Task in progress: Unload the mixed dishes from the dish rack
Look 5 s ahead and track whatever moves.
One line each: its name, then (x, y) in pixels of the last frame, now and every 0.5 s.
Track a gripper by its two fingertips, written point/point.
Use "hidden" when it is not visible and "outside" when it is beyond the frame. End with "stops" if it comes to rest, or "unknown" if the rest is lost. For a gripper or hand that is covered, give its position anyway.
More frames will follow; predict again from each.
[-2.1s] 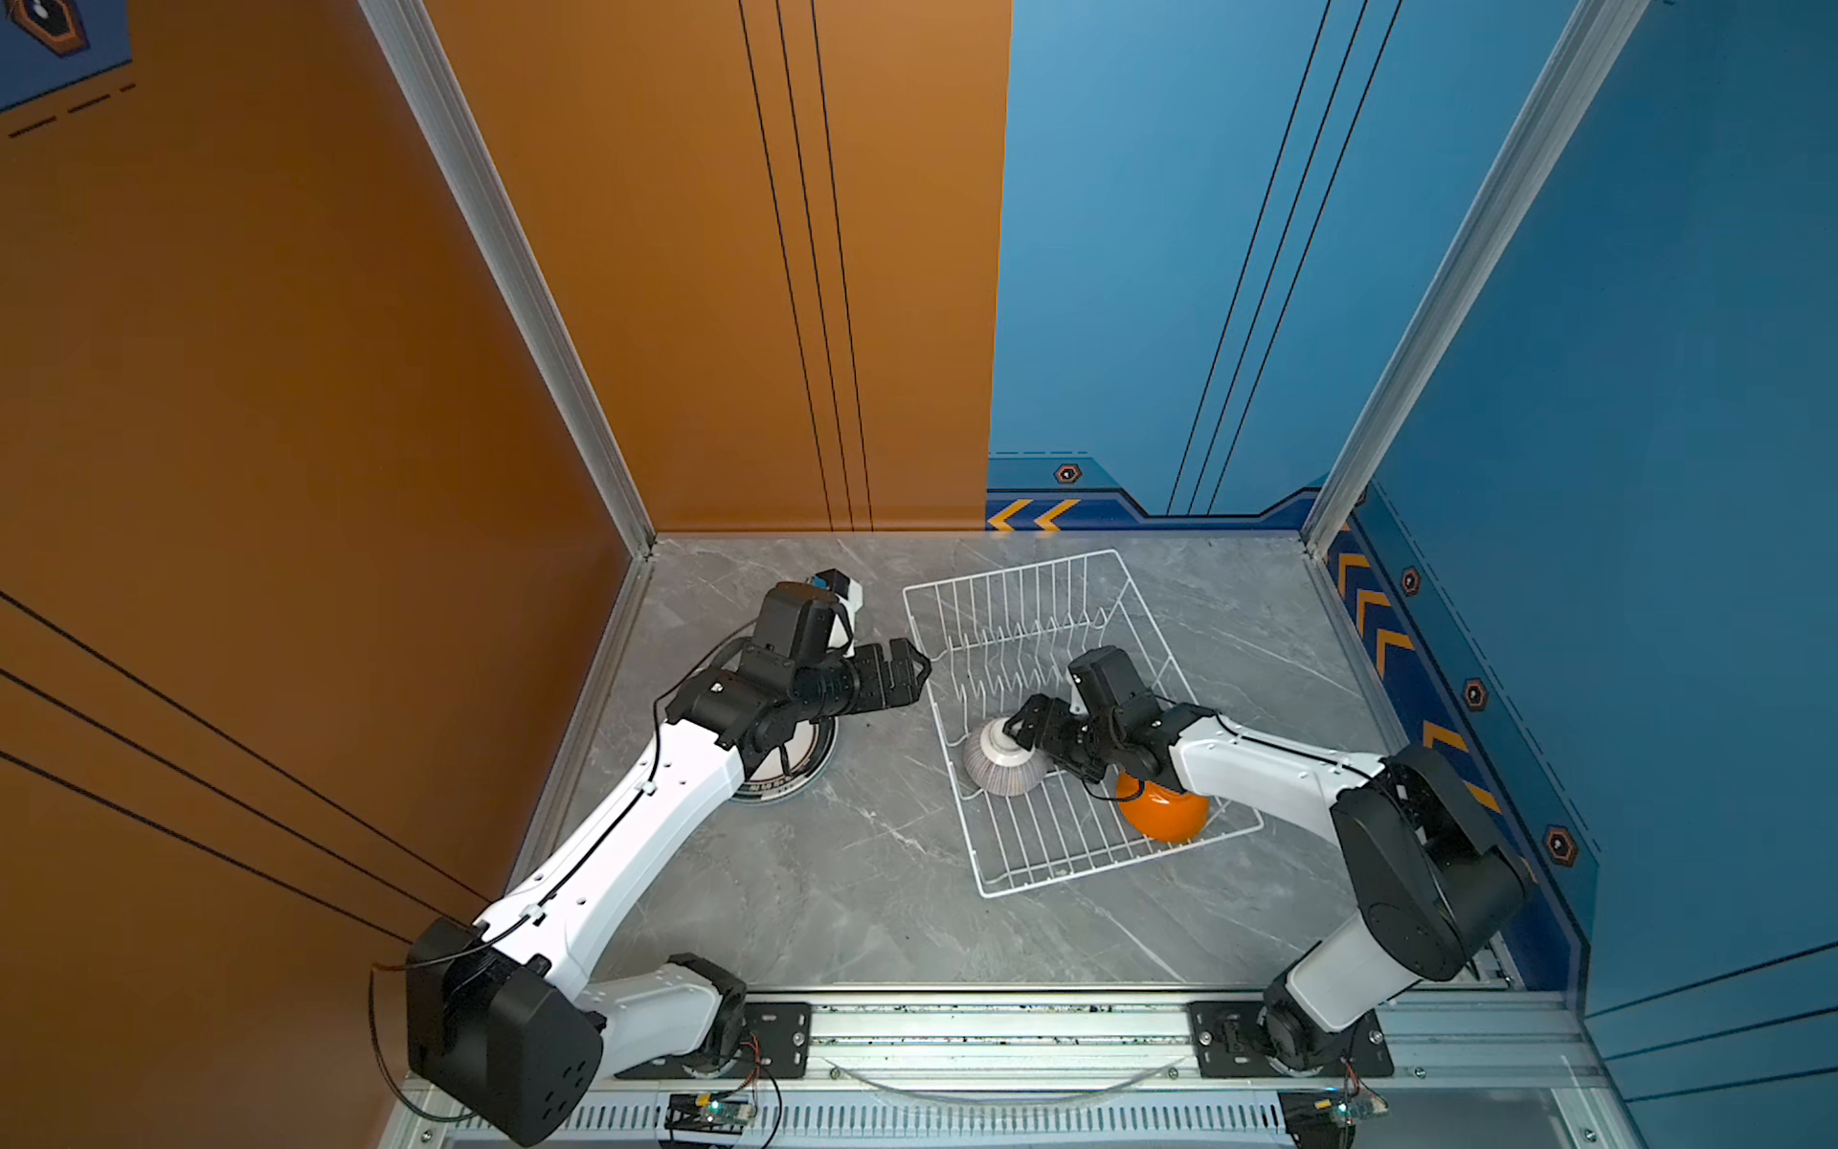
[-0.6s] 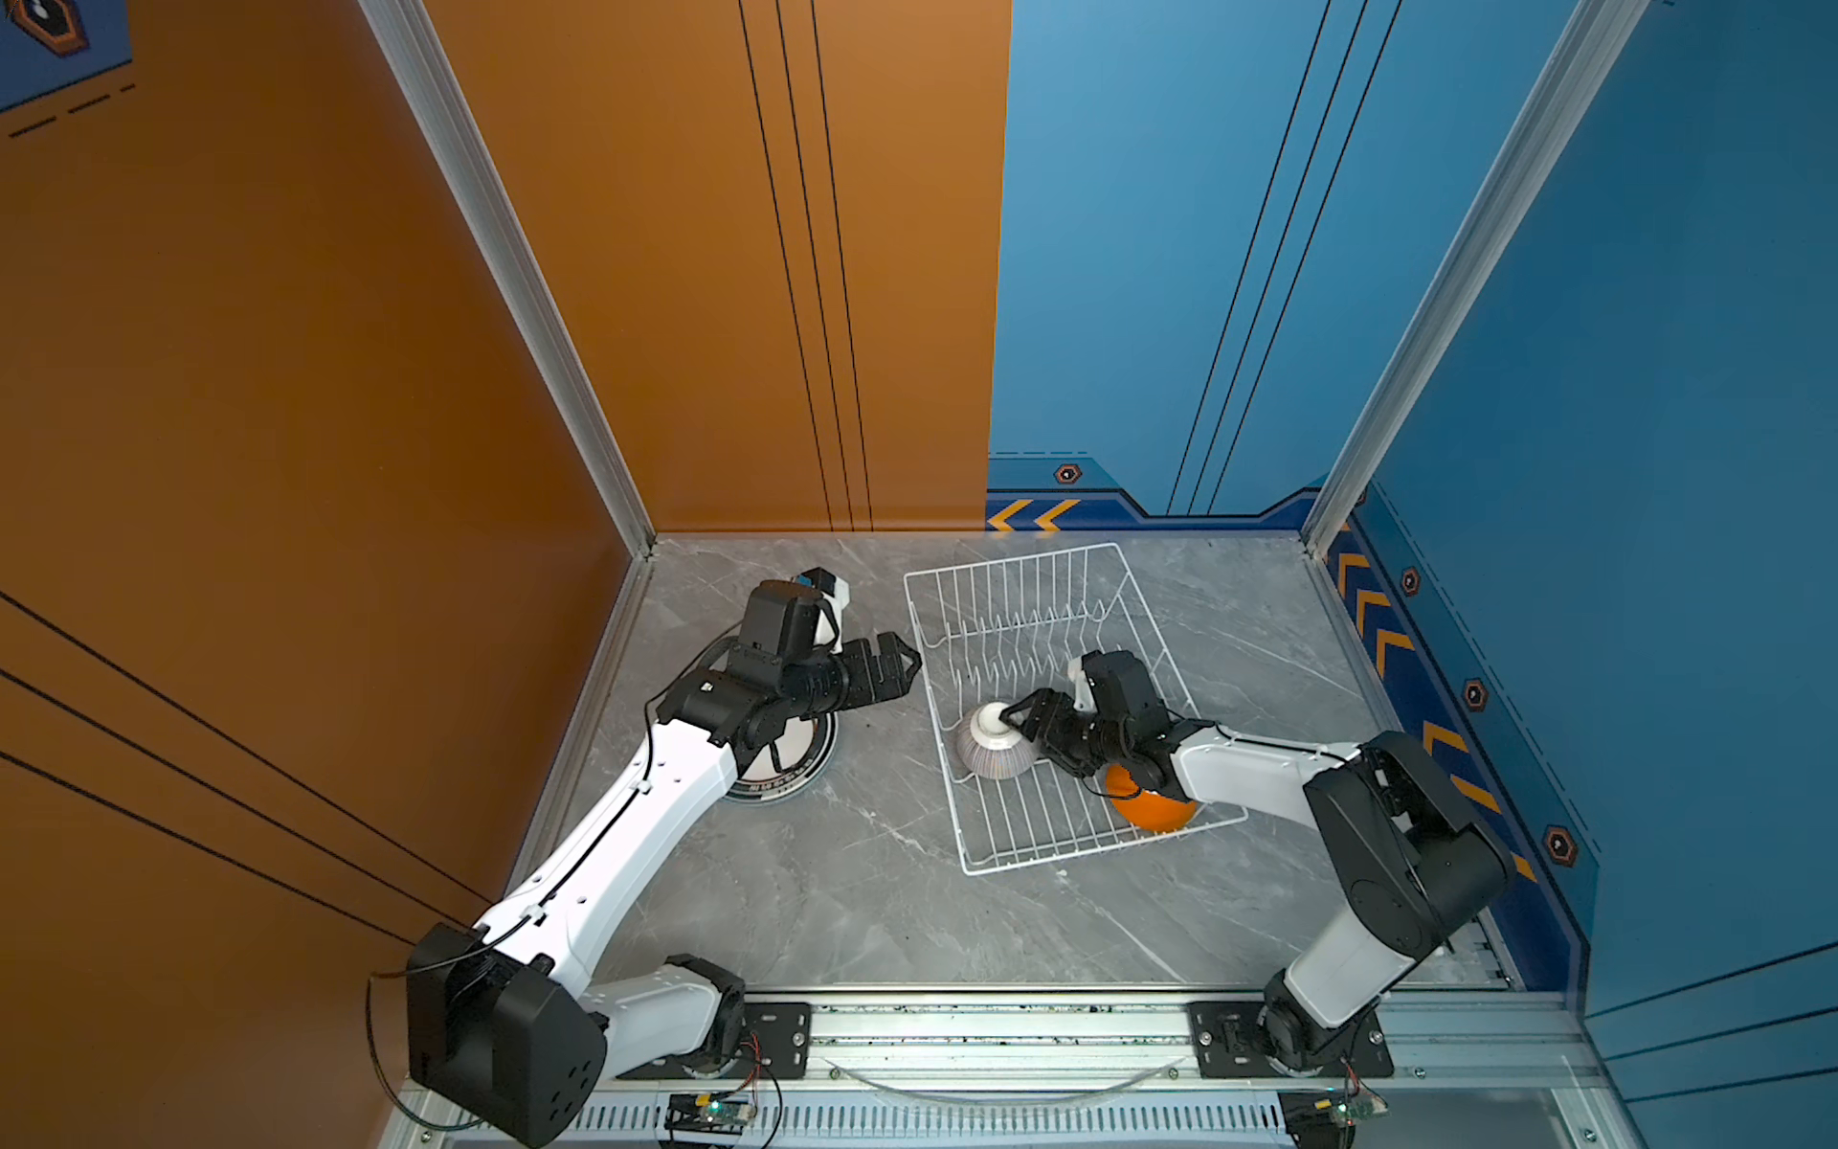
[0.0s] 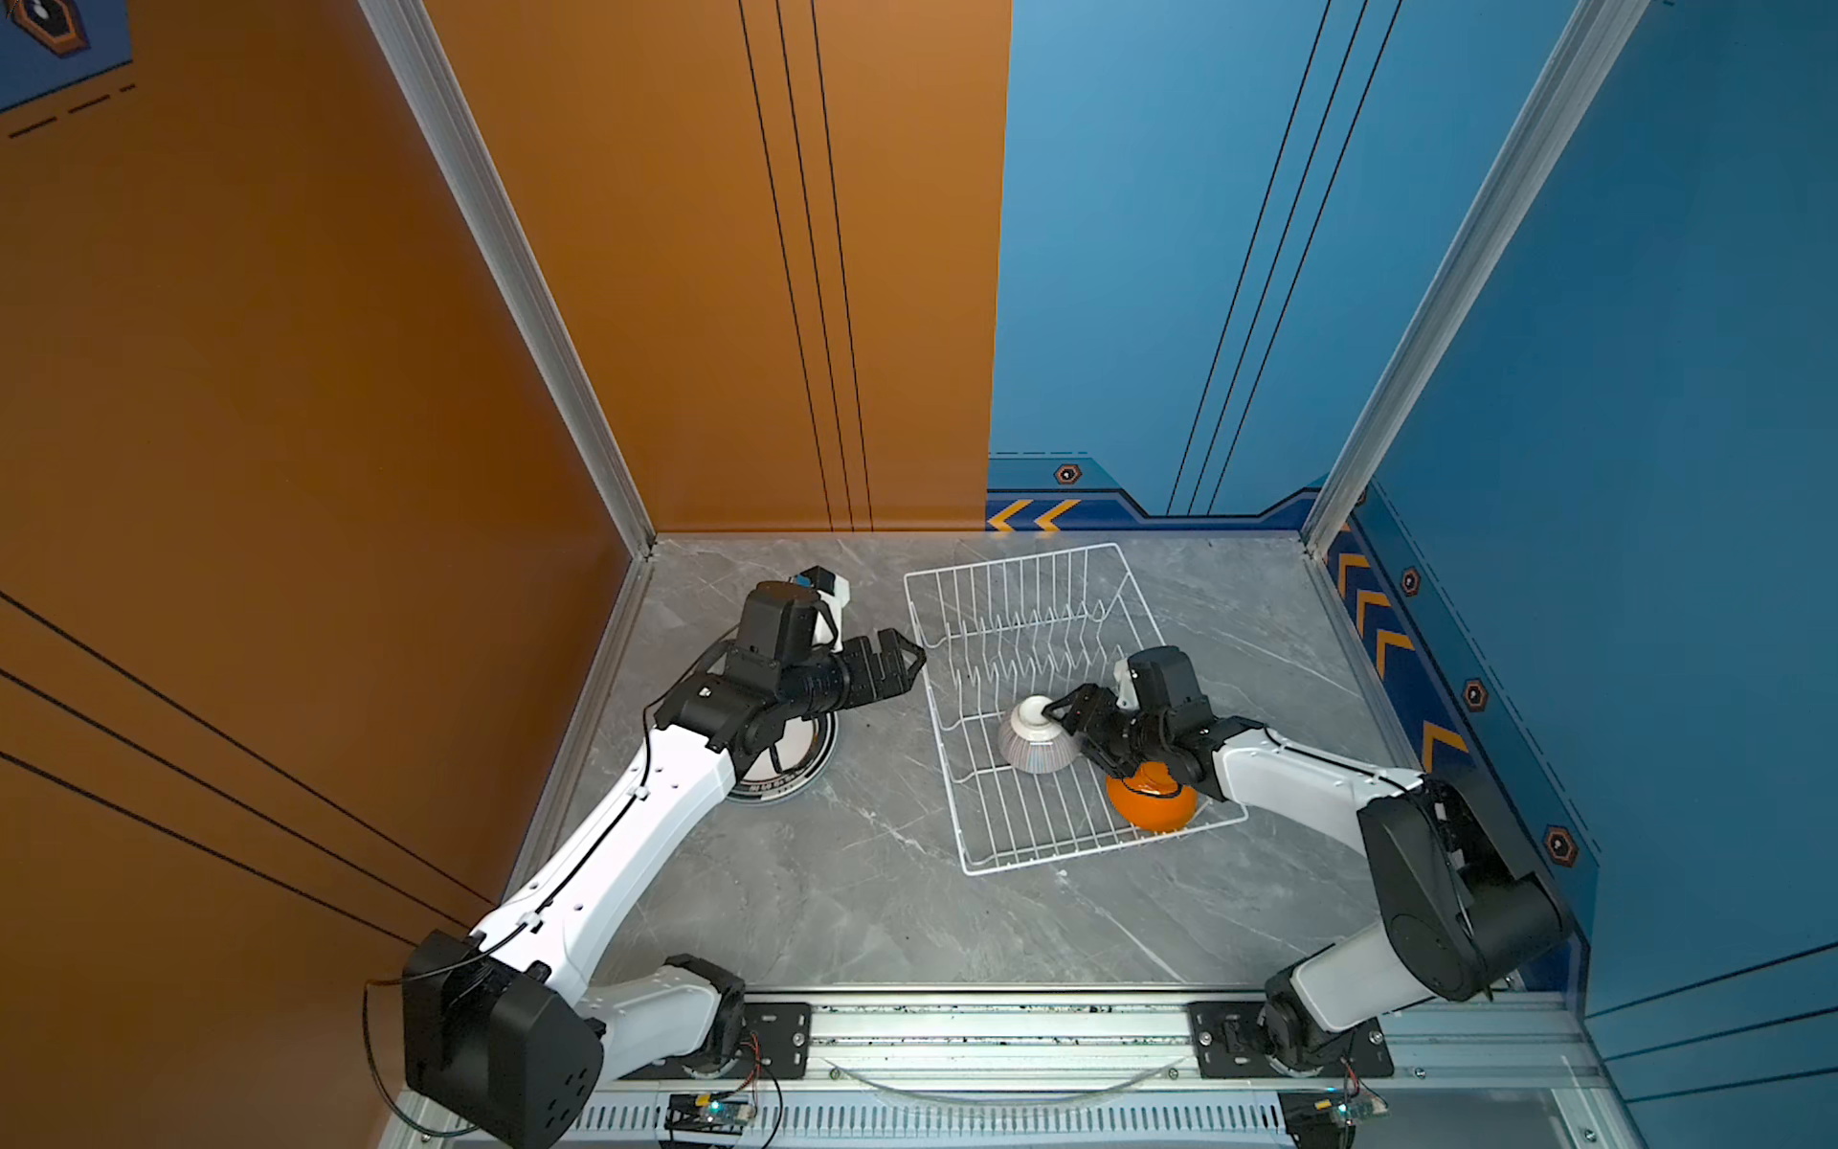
pale ribbed bowl: (1037, 735) (1053, 717) (1074, 684) (1082, 671) (1079, 674) (1075, 661) (1060, 629) (1051, 606) (1048, 589) stops
robot's left gripper: (861, 674)/(922, 656) (881, 670)/(940, 652) (895, 671)/(953, 652) (918, 655)/(973, 638) (935, 652)/(986, 651) (941, 641)/(993, 645) (989, 641)/(1028, 626) (1026, 607)/(1038, 593) (1031, 585)/(1037, 573) (1050, 560)/(1050, 558) (1050, 563)/(1051, 560)
robot's right gripper: (1047, 713)/(1075, 743) (1065, 701)/(1092, 732) (1080, 666)/(1119, 683) (1099, 660)/(1135, 685) (1096, 649)/(1123, 686) (1093, 640)/(1117, 679) (1079, 607)/(1093, 644) (1075, 590)/(1082, 626) (1074, 574)/(1074, 610) stops

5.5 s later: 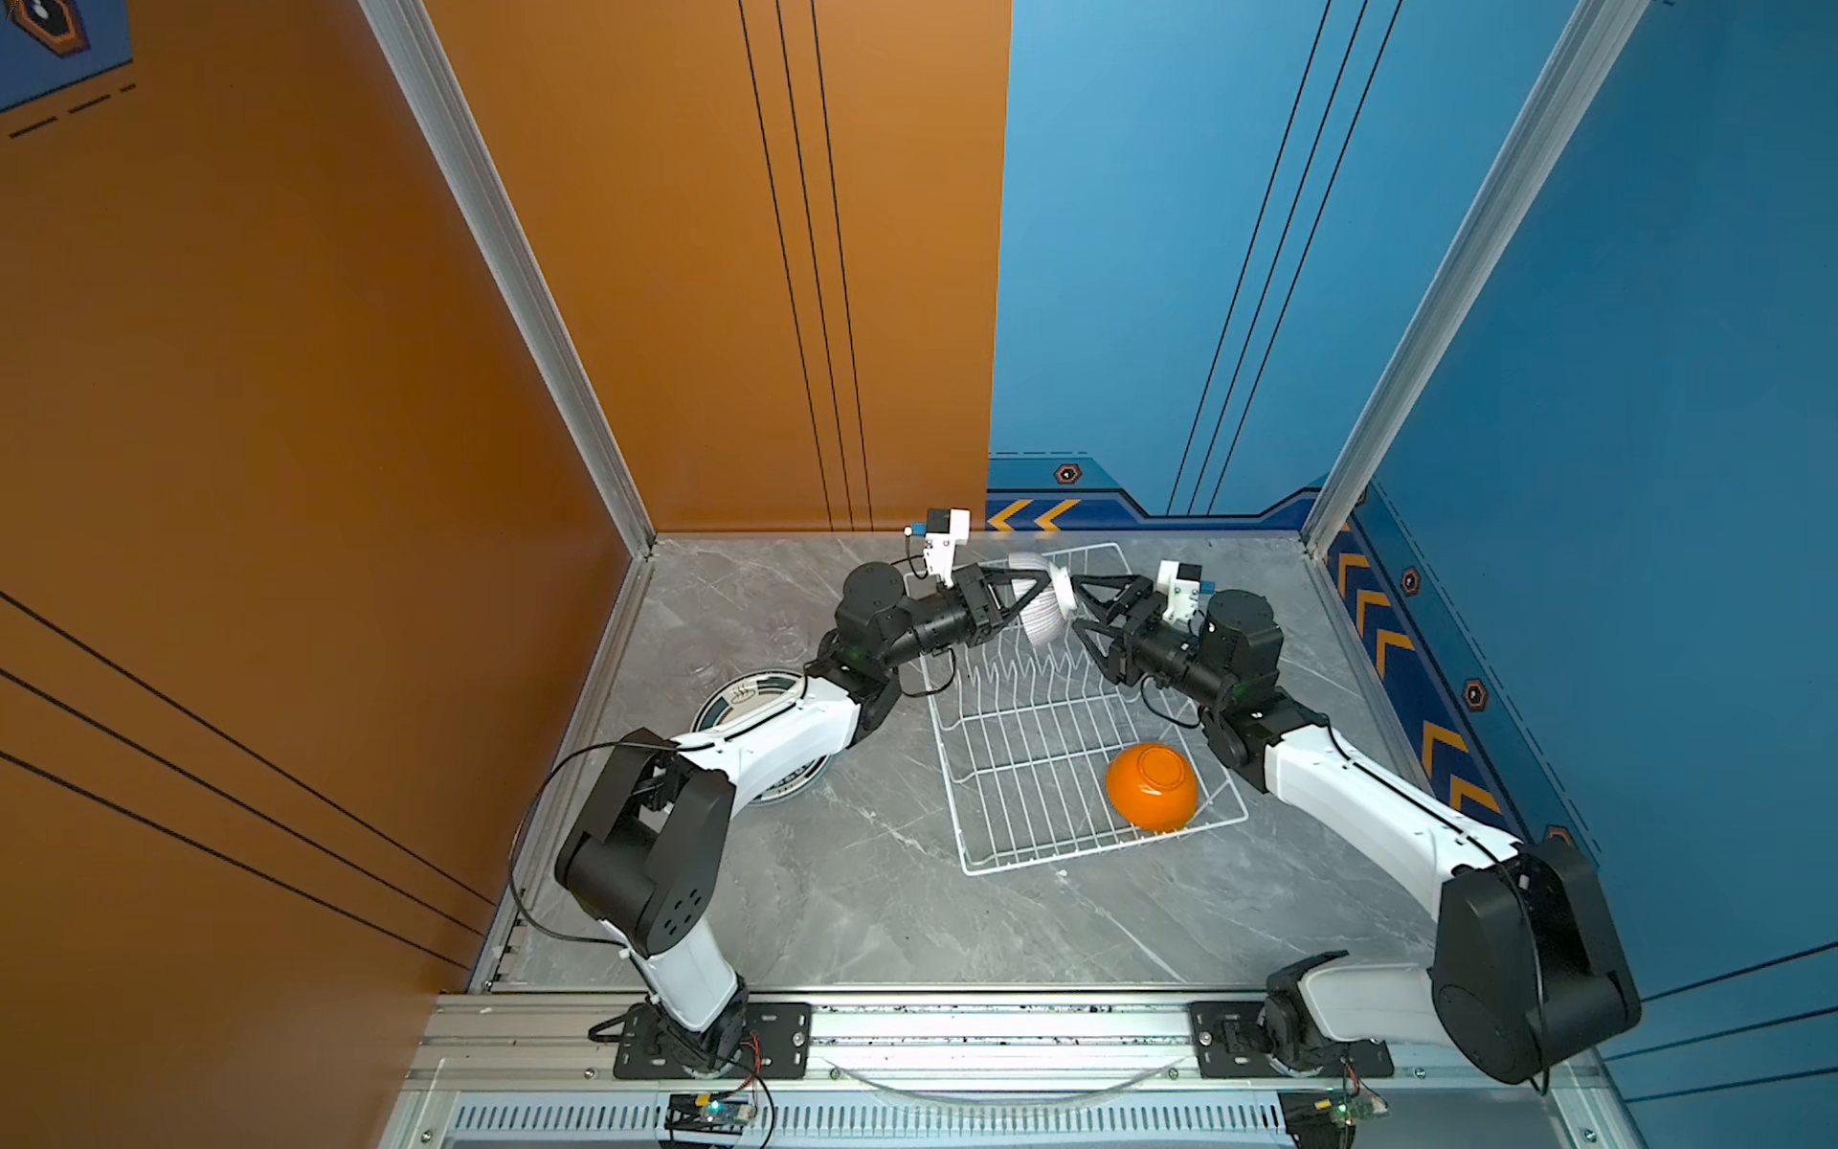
pale ribbed bowl: (1037, 597) hidden hidden (836, 753) (842, 750) (858, 735) (877, 722) (889, 723) stops
orange bowl with white interior: (1152, 790) (1152, 790) (1152, 790) (1152, 790) (1152, 790) (1152, 790) (1152, 790) (1155, 787) (1157, 787) (1157, 787) (1091, 746)
robot's left gripper: (1048, 580)/(1049, 578) (967, 620)/(971, 619) (863, 702)/(869, 701) (879, 734)/(885, 733) (881, 745)/(887, 744) (895, 729)/(901, 728) (894, 714)/(923, 712) (866, 709)/(930, 704) (862, 689)/(931, 682) (851, 661)/(924, 654) (837, 661)/(907, 650)
robot's right gripper: (1071, 581)/(1074, 623) (1094, 618)/(1116, 654) (1119, 669)/(1163, 699) (1131, 693)/(1180, 721) (1138, 697)/(1188, 726) (1137, 717)/(1188, 745) (1134, 726)/(1188, 753) (1142, 739)/(1201, 763) (1129, 753)/(1192, 769) (1114, 765)/(1178, 777) (1047, 720)/(1103, 733)

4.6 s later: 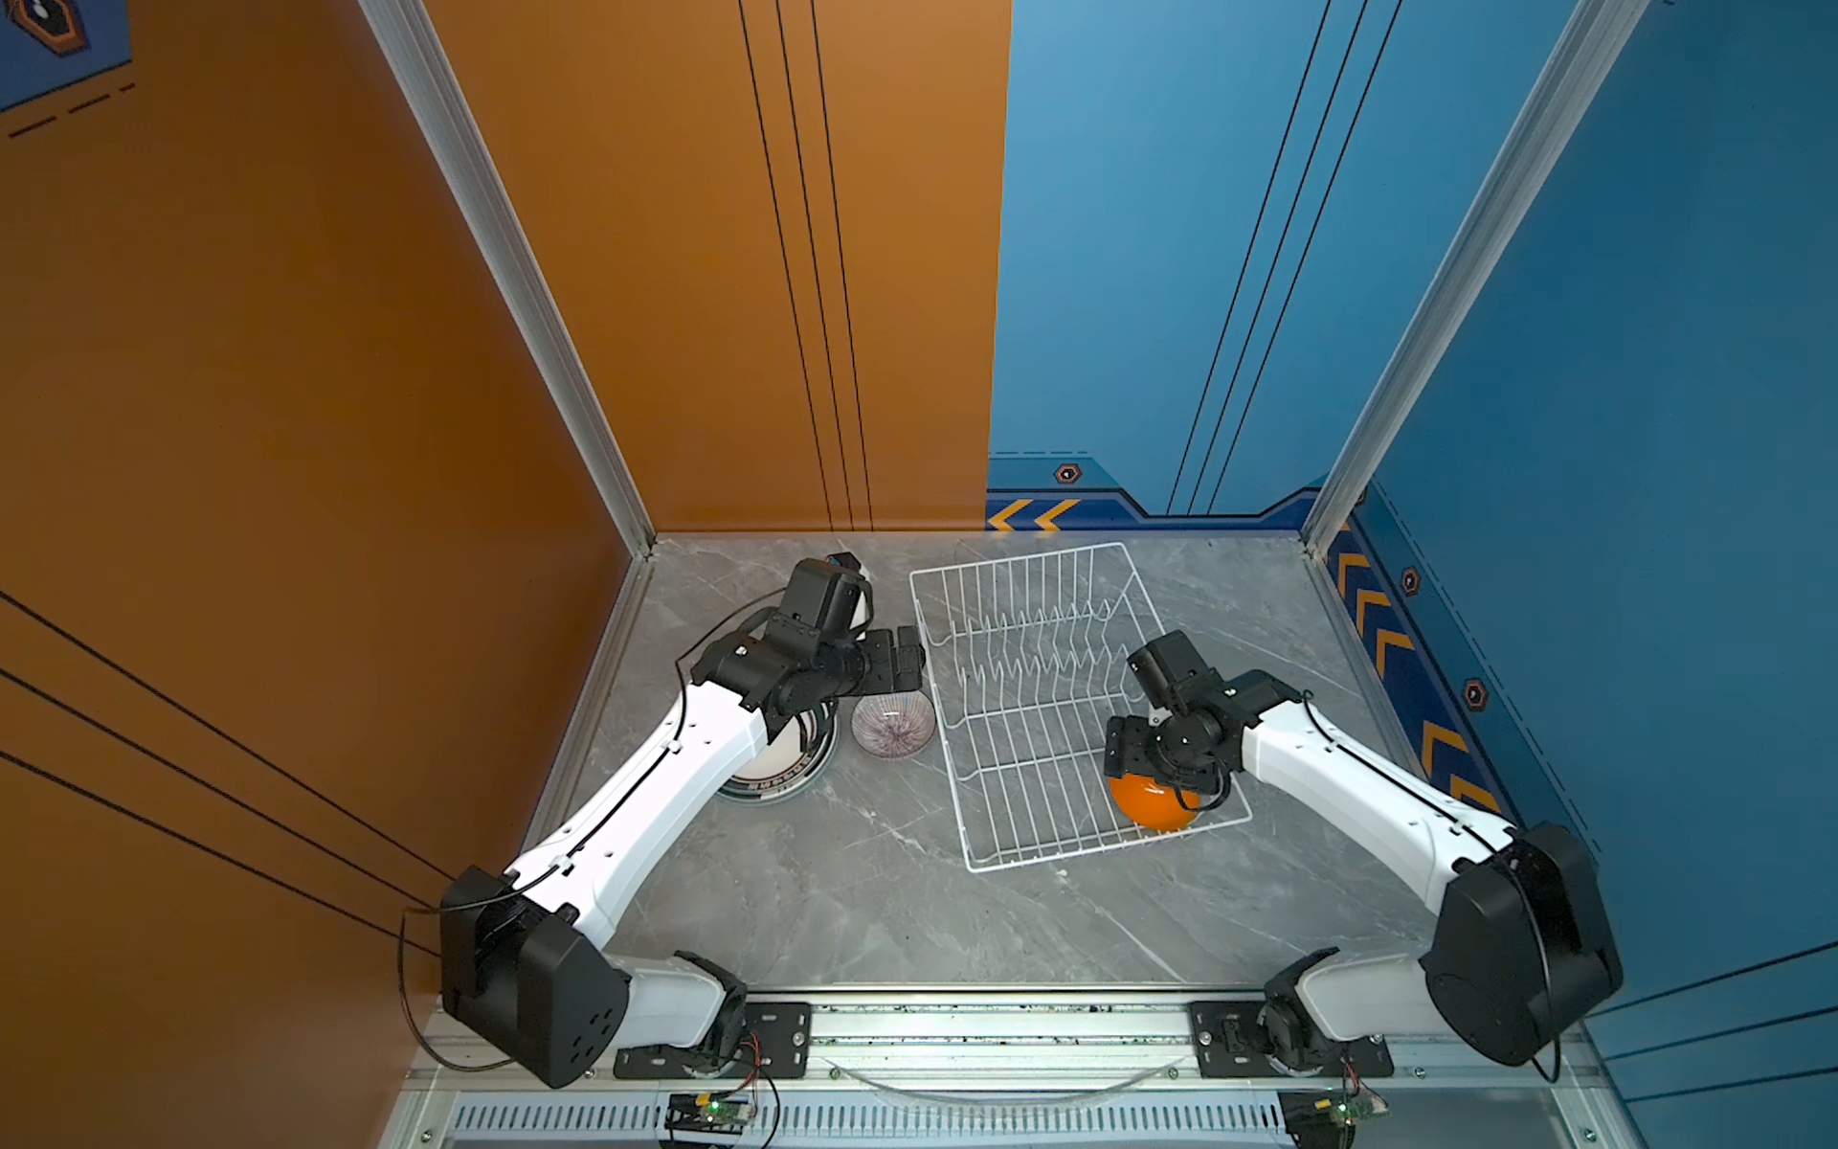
orange bowl with white interior: (1157, 787) (1074, 735) (1068, 732) (1068, 732) (1068, 732) (1068, 732) (1058, 726) (1049, 720) (1046, 718) (1040, 714) (1032, 709)
robot's left gripper: (851, 664)/(922, 656) (835, 662)/(905, 651) (837, 665)/(906, 653) (840, 663)/(908, 649) (837, 658)/(904, 642) (875, 629)/(931, 596) (983, 585)/(1036, 543) (982, 600)/(1037, 562) (944, 621)/(1006, 594) (925, 636)/(987, 609) (913, 647)/(975, 620)
robot's right gripper: (1107, 763)/(1170, 776) (1030, 710)/(1084, 724) (1046, 691)/(1101, 712) (1084, 721)/(1134, 752) (1078, 724)/(1122, 755) (1082, 706)/(1123, 737) (1067, 701)/(1103, 729) (1057, 690)/(1087, 715) (1056, 683)/(1089, 711) (1036, 690)/(1074, 721) (1034, 683)/(1065, 711)

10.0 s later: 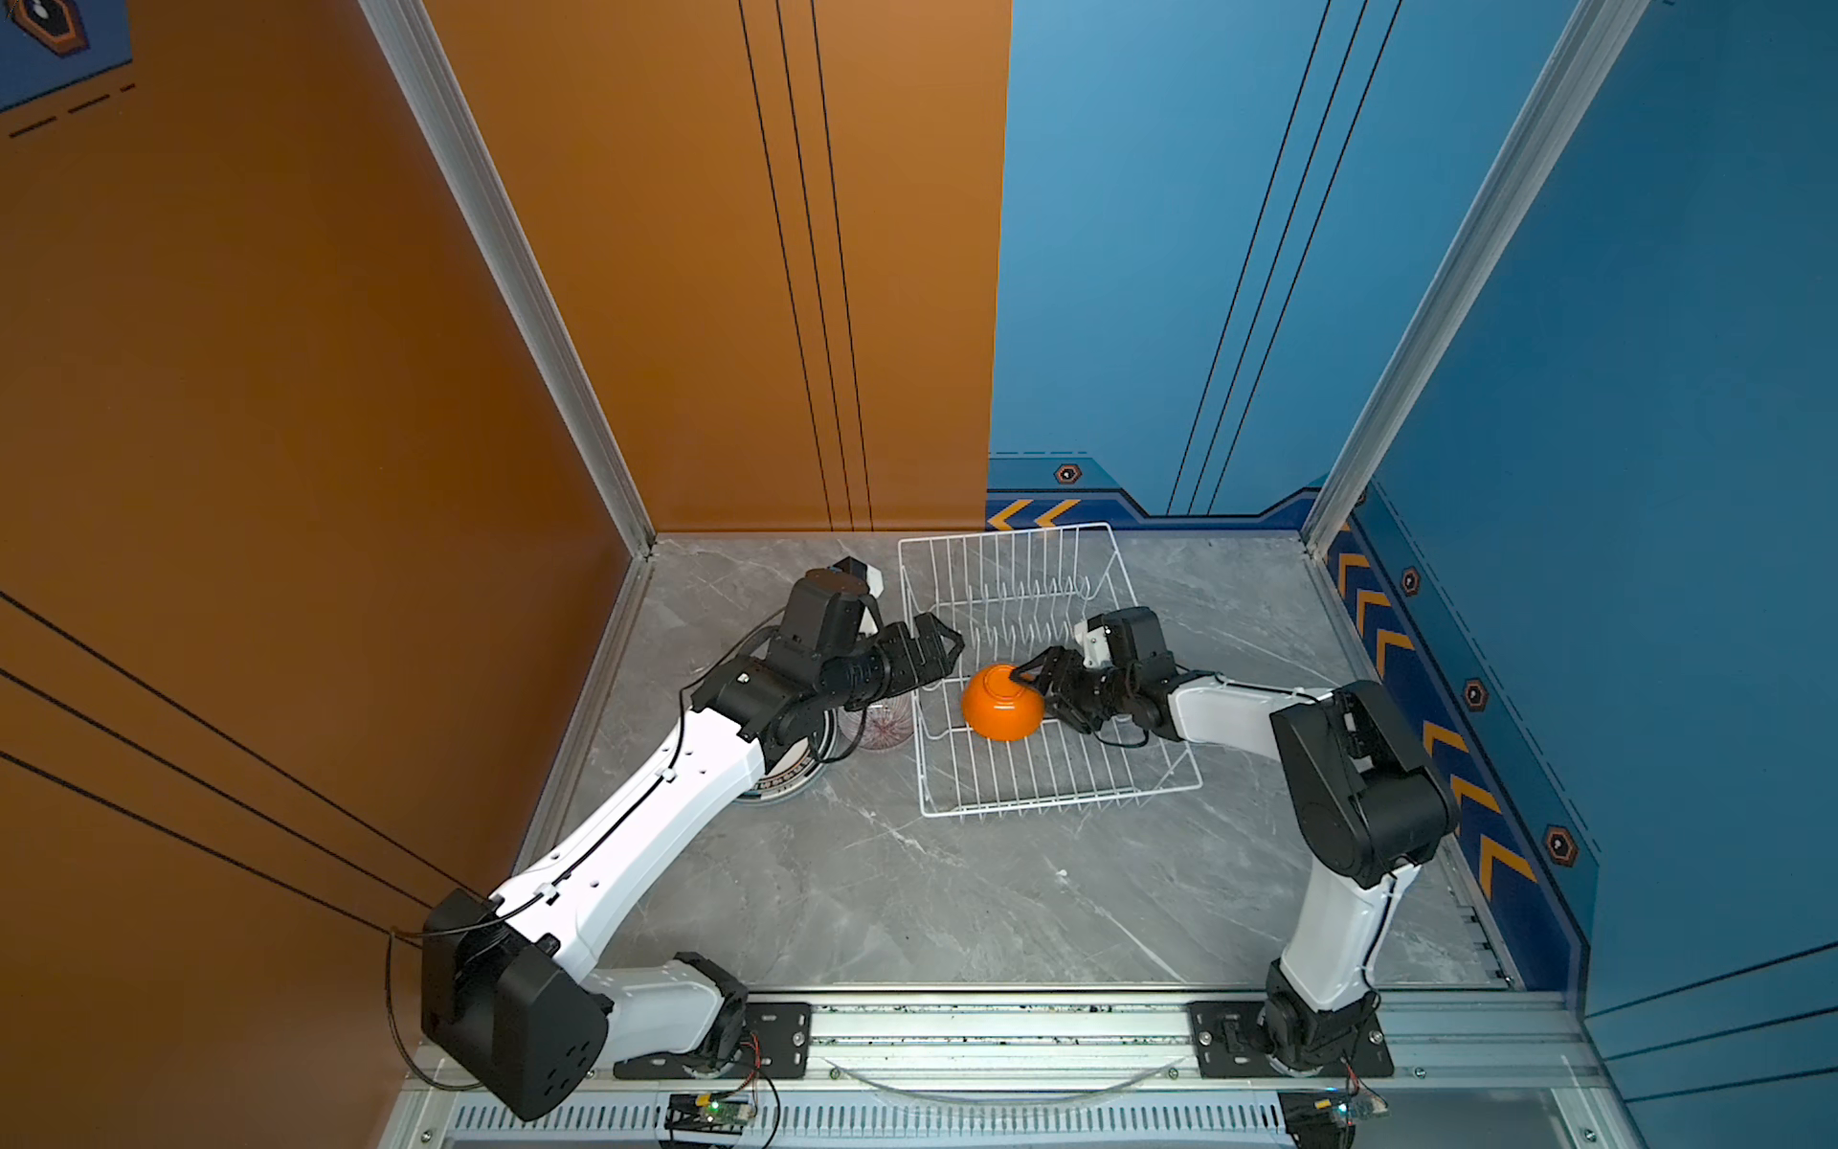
orange bowl with white interior: (1002, 701) (1011, 695) (1014, 692) (1021, 666) (1026, 626) (1020, 598) (1020, 584) (1020, 571) (1014, 582) (998, 596) (904, 631)
robot's left gripper: (901, 669)/(962, 643) (899, 669)/(961, 643) (900, 670)/(962, 645) (910, 667)/(972, 642) (936, 643)/(995, 614) (982, 600)/(1016, 575) (1004, 565)/(1020, 551) (1010, 557)/(1022, 545) (1021, 556)/(1023, 555) (1018, 575)/(1021, 573) (936, 605)/(940, 604)
robot's right gripper: (1017, 679)/(1044, 706) (1030, 674)/(1050, 704) (1035, 671)/(1050, 703) (1044, 649)/(1056, 683) (1059, 604)/(1064, 638) (1049, 580)/(1046, 611) (1055, 562)/(1045, 595) (1059, 557)/(1047, 591) (1041, 567)/(1029, 606) (1038, 573)/(1029, 612) (1064, 590)/(1087, 625)

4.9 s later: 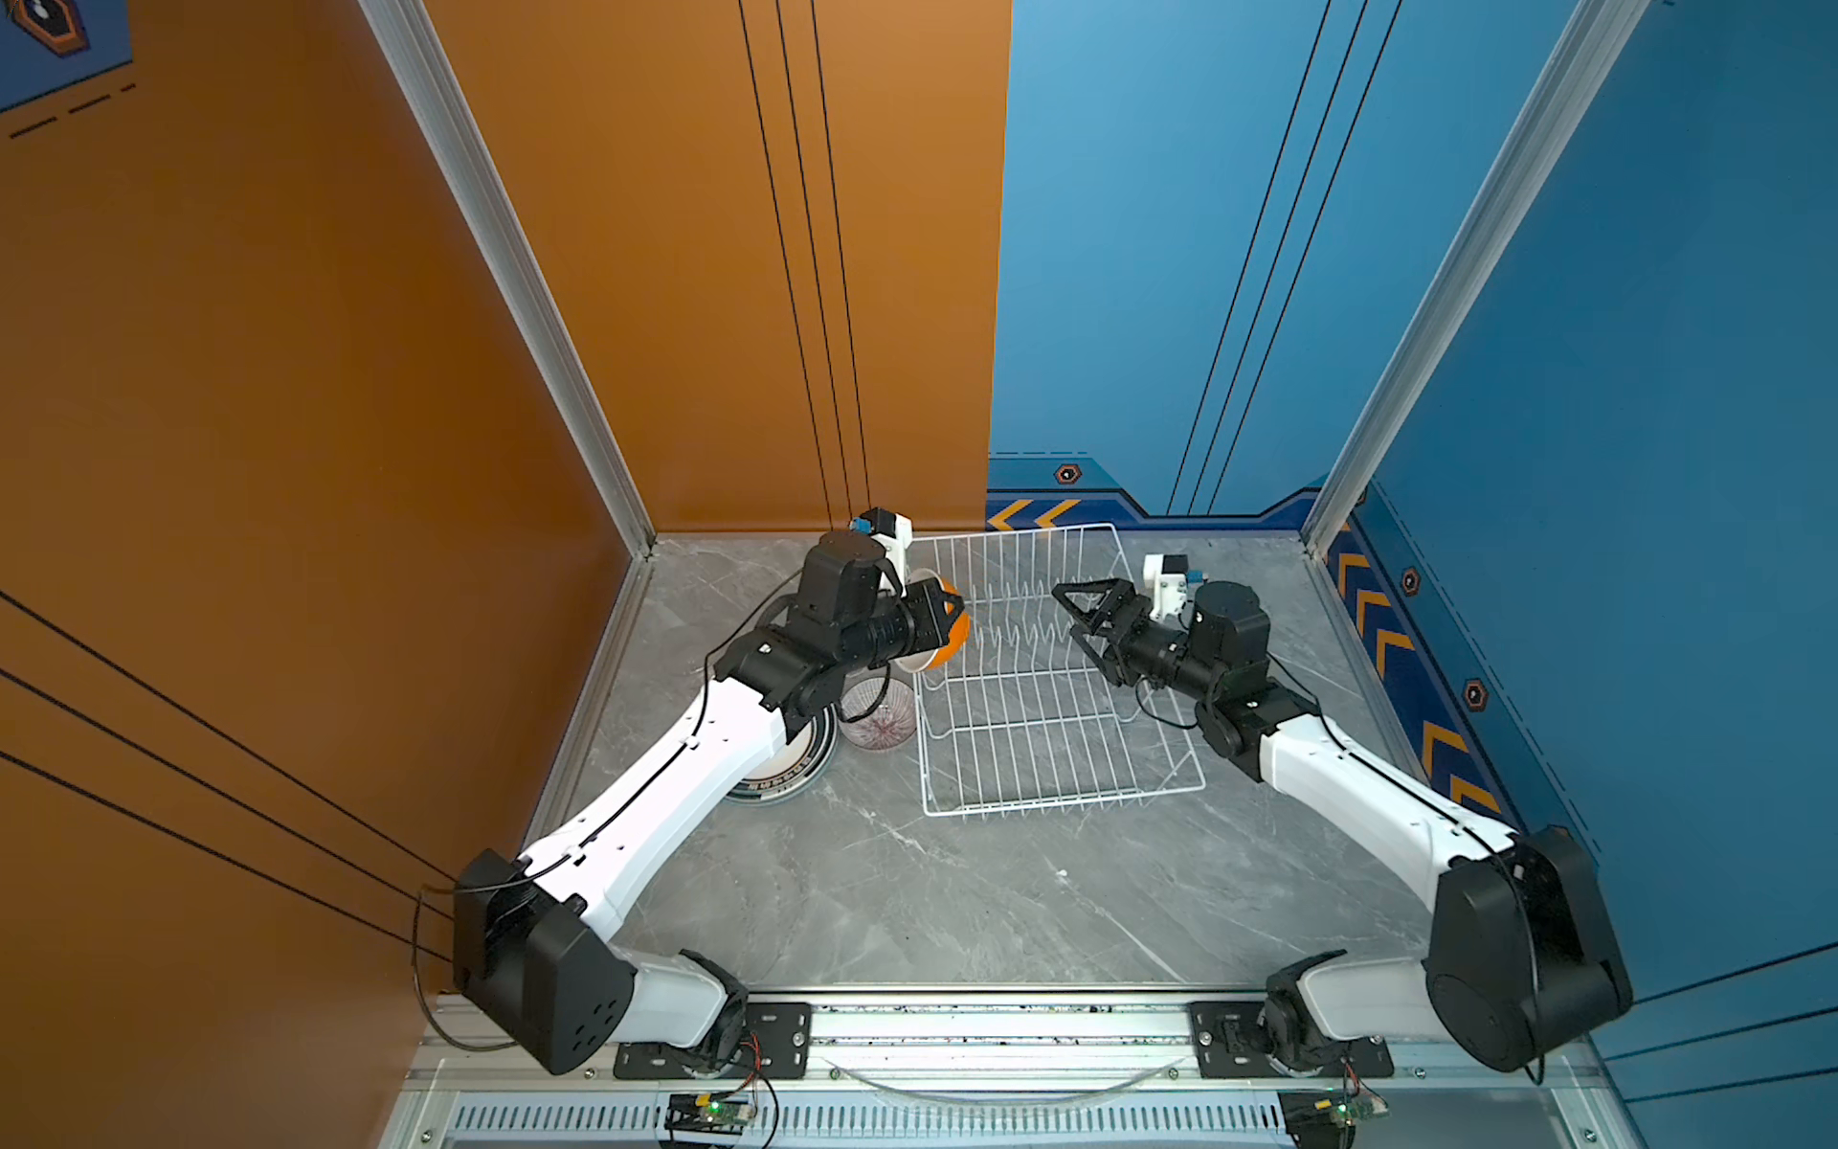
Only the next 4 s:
orange bowl with white interior: (933, 623) (824, 664) (828, 696) (860, 704) (878, 708) stops
robot's left gripper: (956, 604)/(960, 603) (841, 643)/(846, 641) (863, 680)/(868, 679) (900, 678)/(904, 678) (884, 679)/(923, 673) (772, 640)/(844, 626) (708, 688)/(781, 680) stops
robot's right gripper: (1056, 590)/(1072, 629) (1099, 622)/(1139, 653) (1154, 661)/(1198, 698) (1179, 673)/(1224, 716) (1189, 674)/(1234, 717) (1259, 663)/(1327, 705) (1307, 715)/(1383, 761) (1284, 705)/(1353, 747) (1212, 681)/(1285, 699)

